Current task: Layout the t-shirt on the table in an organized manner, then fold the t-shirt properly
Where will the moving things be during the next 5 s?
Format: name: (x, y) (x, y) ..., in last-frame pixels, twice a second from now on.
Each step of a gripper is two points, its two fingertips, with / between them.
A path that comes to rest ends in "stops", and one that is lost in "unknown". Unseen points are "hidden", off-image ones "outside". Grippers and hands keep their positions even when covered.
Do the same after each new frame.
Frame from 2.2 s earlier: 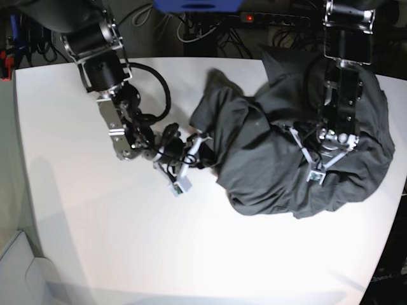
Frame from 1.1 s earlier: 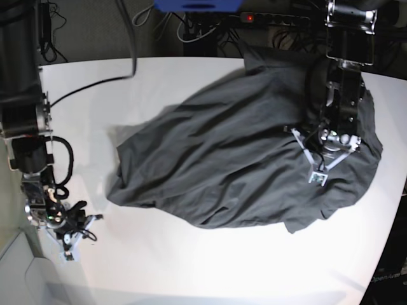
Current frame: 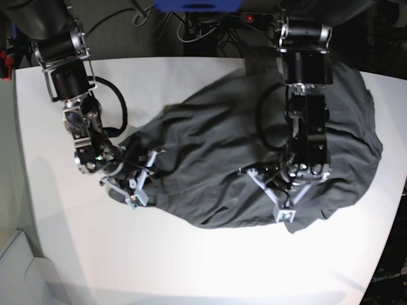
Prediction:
dark grey t-shirt: (263, 148) (270, 147) (285, 139) (283, 138) (280, 136) (282, 135) (271, 139) (270, 139) (274, 139) stops
robot's left gripper: (266, 184)/(265, 184) (279, 158)/(279, 158) (249, 172)/(249, 172) (258, 167)/(258, 167) (261, 167)/(261, 167) (262, 169)/(262, 169) (263, 170)/(262, 170) (261, 170)/(261, 170) (276, 172)/(275, 172) (284, 174)/(284, 174) (220, 196)/(219, 196)
robot's right gripper: (159, 172)/(151, 176) (177, 153)/(169, 157) (209, 112)/(202, 118) (186, 155)/(177, 163) (194, 179)/(182, 186) (216, 159)/(205, 166) (193, 178)/(192, 179) (174, 233)/(173, 234) (179, 178)/(178, 179) (161, 149)/(160, 149) (150, 148)/(149, 149)

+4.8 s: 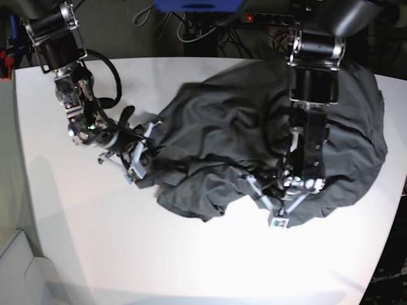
dark grey t-shirt: (277, 139) (275, 139) (273, 139) (257, 139) (216, 136) (210, 134) (210, 134) (212, 139) (226, 137) stops
robot's left gripper: (267, 187)/(267, 187) (205, 195)/(205, 195) (198, 198)/(198, 198) (220, 237)/(220, 237) (227, 202)/(227, 202) (260, 179)/(260, 179) (268, 176)/(268, 176) (276, 169)/(276, 169) (260, 150)/(260, 150) (280, 157)/(280, 157) (287, 176)/(287, 176)
robot's right gripper: (152, 148)/(151, 149) (149, 146)/(148, 146) (147, 140)/(146, 140) (123, 137)/(122, 137) (77, 138)/(76, 139) (86, 150)/(85, 150) (116, 127)/(115, 128) (116, 165)/(115, 166) (172, 190)/(171, 190) (155, 212)/(154, 213) (177, 163)/(176, 164)

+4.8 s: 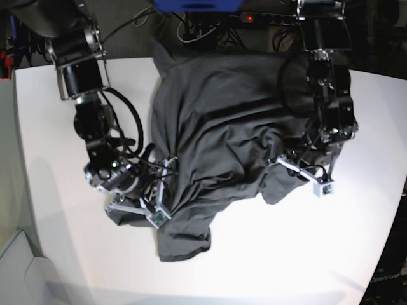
dark grey t-shirt: (226, 139) (225, 139) (224, 140) (214, 144) (203, 148) (196, 149) (191, 150) (189, 150) (190, 150) (188, 151) (185, 153)
robot's left gripper: (289, 171)/(288, 171) (287, 174)/(287, 174) (297, 164)/(297, 164) (298, 148)/(298, 148) (295, 123)/(295, 124) (272, 127)/(272, 127) (261, 194)/(261, 194) (223, 199)/(223, 199) (236, 185)/(236, 185) (251, 159)/(251, 159) (267, 130)/(266, 131)
robot's right gripper: (159, 193)/(158, 194) (185, 115)/(184, 116) (209, 83)/(208, 84) (191, 106)/(190, 106) (153, 156)/(152, 156) (128, 191)/(127, 191) (179, 145)/(178, 146) (230, 98)/(229, 99) (200, 93)/(199, 93) (147, 134)/(146, 135) (105, 163)/(104, 164)

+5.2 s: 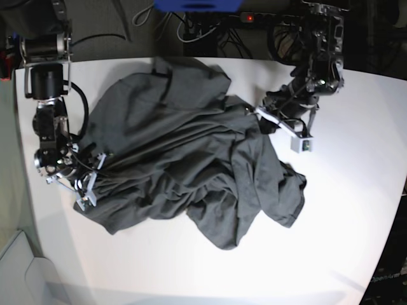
dark grey t-shirt: (184, 154) (183, 154) (181, 154) (170, 164) (160, 167) (153, 165) (154, 165) (155, 165) (168, 167) (178, 169) (175, 170)
robot's left gripper: (262, 130)/(262, 130) (271, 180)/(270, 180) (252, 208)/(252, 208) (284, 174)/(284, 174) (319, 154)/(319, 154) (302, 213)/(302, 213) (248, 230)/(248, 230) (268, 216)/(268, 216) (338, 202)/(338, 202) (334, 205)/(334, 206) (340, 231)/(340, 231)
robot's right gripper: (97, 172)/(96, 172) (99, 181)/(98, 181) (162, 127)/(162, 128) (132, 140)/(131, 141) (105, 140)/(104, 141) (110, 141)/(109, 142) (118, 117)/(117, 117) (119, 112)/(118, 113) (113, 117)/(112, 117) (108, 120)/(107, 121) (106, 132)/(105, 133)

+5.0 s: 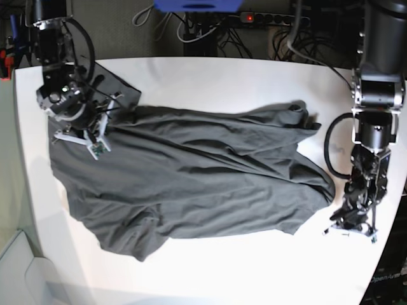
dark grey t-shirt: (175, 170) (175, 170) (175, 170) (175, 170) (174, 169) (174, 169) (175, 174) (175, 178) (175, 179) (173, 177) (163, 169)
robot's left gripper: (340, 231)/(340, 231) (298, 243)/(297, 243) (265, 210)/(265, 210) (263, 205)/(262, 205) (261, 254)/(261, 254) (257, 194)/(256, 194) (270, 190)/(270, 190) (267, 214)/(266, 214) (280, 214)/(280, 215) (283, 215)/(283, 215) (296, 215)/(296, 215)
robot's right gripper: (106, 132)/(105, 133) (125, 133)/(124, 134) (146, 121)/(145, 121) (161, 97)/(160, 97) (163, 89)/(162, 89) (163, 94)/(162, 95) (168, 89)/(167, 90) (173, 104)/(172, 105) (158, 122)/(157, 122) (140, 105)/(139, 106) (133, 107)/(132, 108)

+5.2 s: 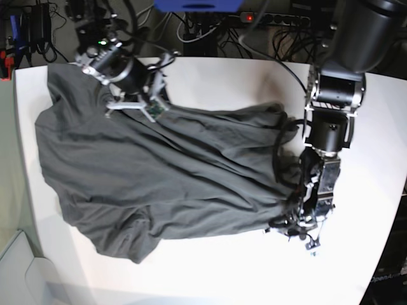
dark grey t-shirt: (159, 165) (159, 165) (160, 165) (163, 163) (166, 160) (167, 159) (167, 159) (169, 159) (173, 156) (175, 153) (176, 153)
robot's left gripper: (291, 229)/(291, 229) (302, 193)/(302, 193) (318, 181)/(318, 181) (320, 184)/(320, 185) (330, 197)/(330, 197) (324, 221)/(324, 221) (290, 185)/(289, 185) (297, 189)/(296, 189) (307, 198)/(307, 198) (300, 234)/(300, 234) (261, 225)/(261, 225)
robot's right gripper: (170, 104)/(169, 105) (225, 115)/(224, 116) (242, 135)/(241, 136) (257, 117)/(256, 118) (262, 78)/(262, 79) (255, 70)/(254, 71) (241, 121)/(240, 122) (247, 122)/(246, 122) (250, 89)/(250, 90) (244, 85)/(243, 86) (243, 87)/(242, 87)

